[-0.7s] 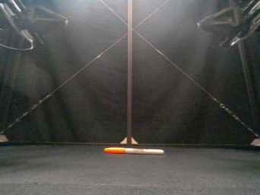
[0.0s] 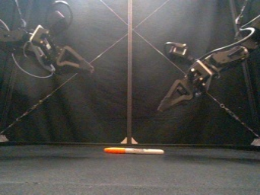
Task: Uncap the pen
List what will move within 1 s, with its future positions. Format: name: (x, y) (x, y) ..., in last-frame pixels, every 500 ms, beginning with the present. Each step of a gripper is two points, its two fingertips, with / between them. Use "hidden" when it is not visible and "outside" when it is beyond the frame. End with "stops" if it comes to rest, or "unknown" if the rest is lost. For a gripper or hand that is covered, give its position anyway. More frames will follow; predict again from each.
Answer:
orange-capped marker pen: (134, 151) (134, 151) (126, 121)
left gripper: (93, 68)/(92, 72) (98, 83)/(98, 94) (105, 106)/(104, 113)
right gripper: (158, 109)/(160, 111) (149, 154)/(149, 151) (141, 124)/(141, 121)

